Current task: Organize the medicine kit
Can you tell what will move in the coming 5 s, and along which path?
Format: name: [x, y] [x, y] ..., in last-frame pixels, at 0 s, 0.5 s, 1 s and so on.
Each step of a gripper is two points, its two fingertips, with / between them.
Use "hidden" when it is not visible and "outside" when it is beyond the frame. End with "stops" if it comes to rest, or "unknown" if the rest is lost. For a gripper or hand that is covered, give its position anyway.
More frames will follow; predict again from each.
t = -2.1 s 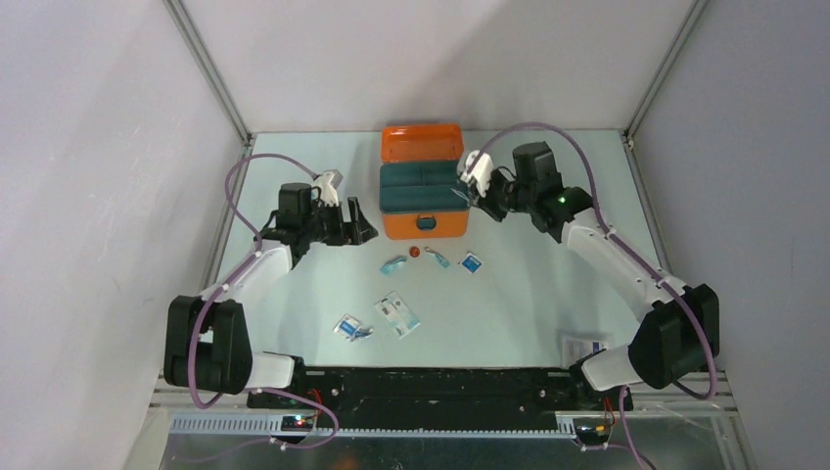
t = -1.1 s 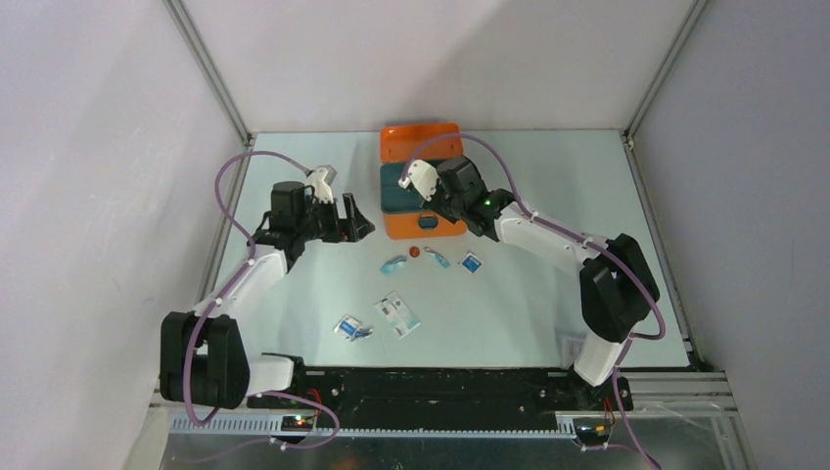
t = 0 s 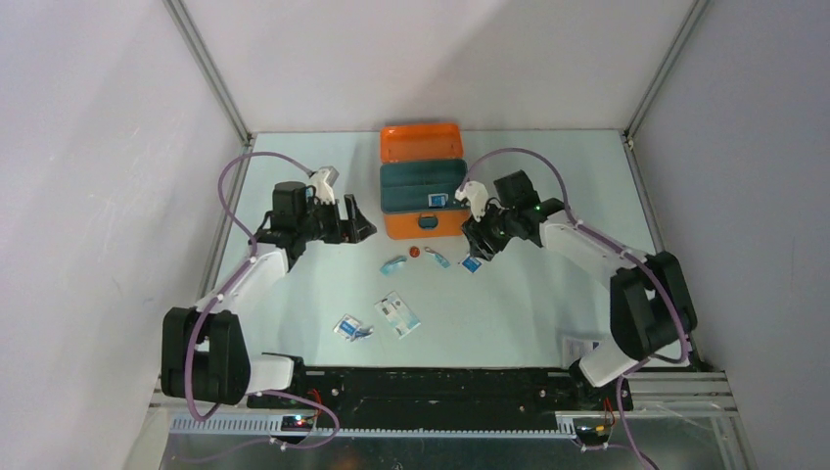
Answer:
blue square wipe packet: [471, 262] [471, 263] [471, 264] [471, 262] [471, 262] [458, 237] [439, 196] [424, 179] [421, 189] stops
robot's left gripper: [350, 228]/[374, 228] [351, 228]/[374, 229] [351, 229]/[374, 229] [351, 228]/[374, 229] [350, 228]/[374, 229] [350, 228]/[374, 229] [350, 228]/[374, 228] [347, 226]/[372, 227] [343, 224]/[369, 225] [341, 241]/[363, 256] [350, 286]/[362, 308]
robot's right gripper: [472, 252]/[482, 238] [468, 264]/[471, 250] [468, 258]/[471, 246] [467, 253]/[469, 245] [471, 255]/[472, 254] [470, 242]/[470, 242] [443, 182]/[443, 182] [426, 165]/[426, 165] [424, 184]/[430, 181] [447, 179]/[458, 172] [452, 189]/[465, 181]

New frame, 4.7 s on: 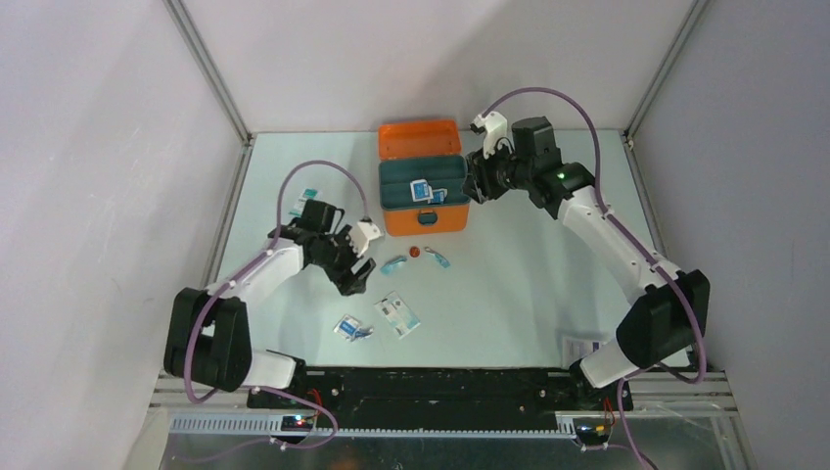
clear bag of blue wipes: [353, 328] [353, 328] [353, 328] [353, 328] [353, 328] [353, 328] [352, 328] [356, 317] [391, 249] [433, 195] [450, 175]
robot's left gripper: [350, 267]/[364, 289] [347, 288]/[360, 311] [344, 284]/[358, 307] [343, 283]/[359, 306] [343, 284]/[359, 307] [357, 303]/[363, 330] [368, 321]/[368, 349] [364, 324]/[364, 324] [398, 260]/[398, 260] [446, 168]/[446, 168] [459, 149]/[459, 149]
robot's right gripper: [462, 189]/[473, 180] [434, 177]/[448, 170] [420, 186]/[434, 179] [417, 193]/[431, 187] [413, 201]/[425, 196] [438, 192]/[454, 179] [445, 189]/[462, 175] [445, 188]/[462, 174] [460, 179]/[478, 167] [492, 174]/[512, 166] [506, 176]/[526, 169]

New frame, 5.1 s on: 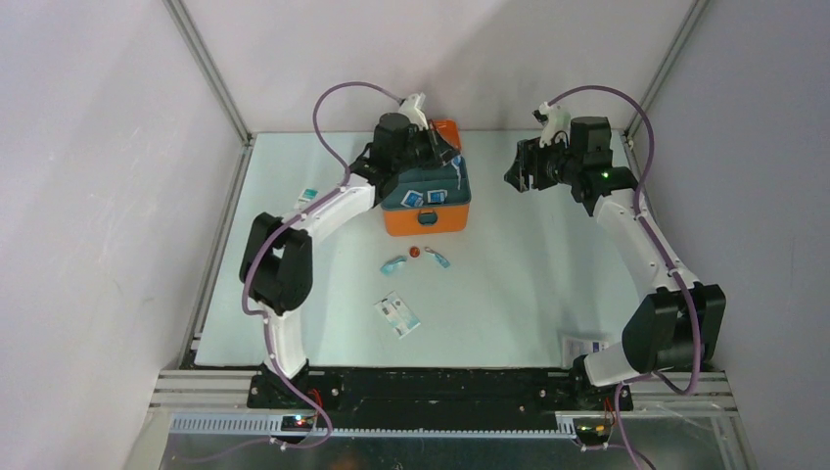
clear bag of blue wipes: [455, 169] [450, 186] stops
narrow light blue sachet: [437, 257] [437, 257] [437, 257] [437, 257] hidden [439, 259] [443, 251] [442, 174] [449, 157] [444, 153] [437, 166]
robot's left gripper: [458, 151]/[458, 151] [453, 170]/[453, 170] [421, 182]/[429, 181] [374, 177]/[390, 181] [345, 223]/[365, 225] [346, 218]/[365, 219] [347, 219]/[366, 220] [348, 219]/[367, 221] [351, 220]/[370, 222] [351, 221]/[370, 224] [359, 236]/[376, 243]
robot's right gripper: [506, 176]/[526, 170] [505, 176]/[524, 169] [499, 177]/[518, 170] [469, 203]/[484, 189] [433, 261]/[439, 247] [433, 252]/[438, 243] [429, 257]/[429, 257] [439, 163]/[439, 163] [444, 147]/[444, 147] [440, 144]/[442, 143] [444, 153]/[454, 147]

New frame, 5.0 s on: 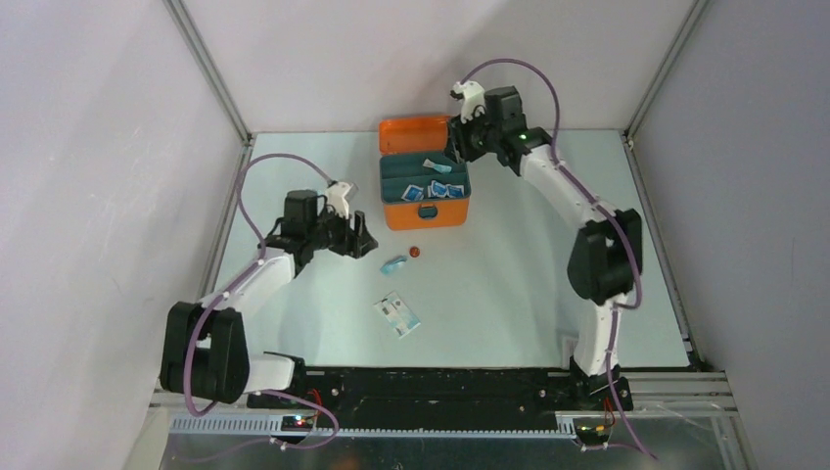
light blue sachet: [393, 265] hidden hidden hidden hidden hidden hidden [450, 170] stops
robot's left gripper: [359, 237]/[377, 243] [387, 240]/[399, 251] [387, 260]/[394, 273] [389, 268]/[389, 269] [410, 213]/[410, 213] [434, 160]/[434, 160] [432, 150]/[438, 163] [408, 194]/[417, 209] [401, 238]/[416, 246] [408, 249]/[422, 257] [416, 249]/[422, 252]
robot's right gripper: [444, 153]/[454, 147] [474, 172]/[486, 164] [477, 171]/[489, 164] [478, 172]/[490, 165] [489, 167]/[502, 161] [494, 169]/[507, 162] stops

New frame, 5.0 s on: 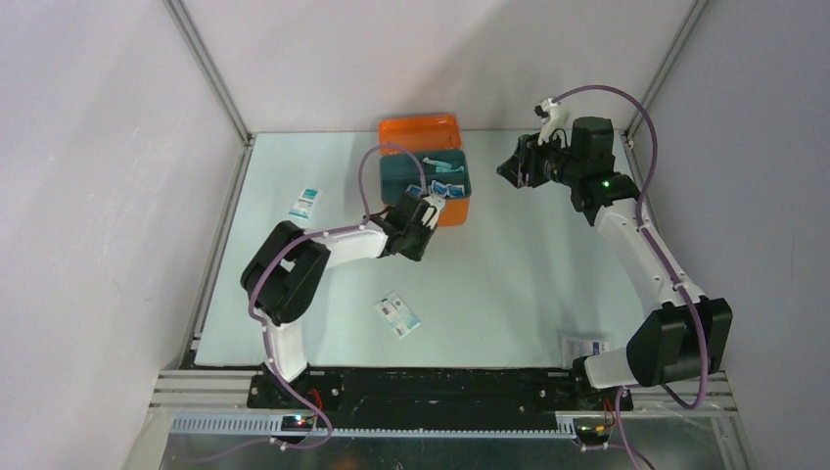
orange medicine box with teal tray: [424, 173] [424, 173] [424, 173] [424, 173] [424, 173] [424, 177] [424, 183] [428, 191] [451, 195] [464, 197] [464, 197]
blue square wipe packet: [437, 191] [437, 191] [437, 191] [437, 191] [437, 191] [440, 195] [443, 200] [450, 210] [473, 213] [485, 217] [485, 217]
blue square wipe packet: [412, 193] [412, 193] [412, 193] [412, 193] [412, 193] [415, 198] [419, 204] [426, 216] [450, 221] [463, 223] [463, 223]
clear bag of blue wipes: [447, 190] [447, 190] [447, 190] [447, 190] [447, 190] [450, 193] [453, 197] [460, 206] [483, 211] [497, 216] [497, 216]
narrow light blue sachet: [437, 164] [437, 164] [437, 164] [437, 164] [437, 164] [437, 167] [437, 170] [440, 180] [463, 185] [479, 187] [479, 187]
light blue sachet: [450, 170] [450, 170] [450, 170] [450, 170] [450, 171] [451, 174] [451, 178] [456, 186] [478, 191] [494, 195] [494, 195]
small round red tin: hidden hidden hidden hidden [455, 161] [455, 163] [455, 167] [458, 175] [481, 180] [497, 183] [497, 183]
robot's left gripper: [416, 249]/[422, 252] [423, 232]/[428, 236] [444, 144]/[450, 148] [443, 145]/[456, 154] [388, 146]/[409, 151] [380, 169]/[393, 167] [384, 184]/[393, 182] [387, 205]/[396, 203] [412, 209]/[421, 208] [422, 205]/[435, 207] [358, 193]/[378, 194]
robot's right gripper: [499, 168]/[512, 163] [501, 168]/[514, 163] [503, 167]/[516, 162] [508, 168]/[521, 163] [487, 180]/[499, 176] [469, 170]/[480, 168] [462, 187]/[471, 186] [476, 203]/[483, 202] [480, 198]/[489, 195] [504, 189]/[517, 187] [514, 176]/[528, 174]

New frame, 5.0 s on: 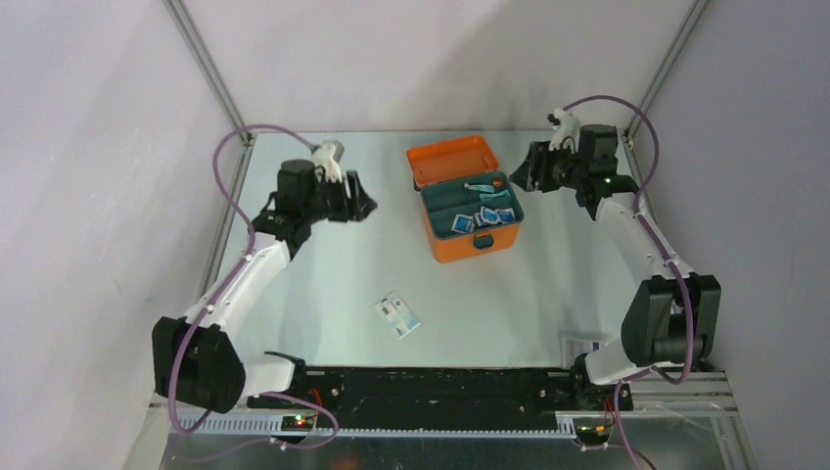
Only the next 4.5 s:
flat white and teal packet: [398, 314] [398, 314] [398, 314] [399, 312] [403, 304] [403, 304] [404, 302] [405, 297] [411, 286] [410, 282]
robot's left gripper: [357, 204]/[376, 205] [343, 252]/[360, 248] [313, 236]/[330, 230] [313, 235]/[330, 229] [329, 242]/[344, 235] [329, 242]/[345, 235] [328, 243]/[343, 236] [337, 252]/[351, 244] [373, 268]/[383, 262] [386, 261]/[392, 255]
robot's right gripper: [509, 177]/[524, 175] [399, 288]/[407, 263] [391, 315]/[399, 290] [386, 307]/[386, 305] [391, 278]/[391, 278] [396, 314]/[400, 283] [395, 309]/[398, 284] [396, 302]/[398, 289] [400, 288]/[403, 276] [399, 282]/[403, 271]

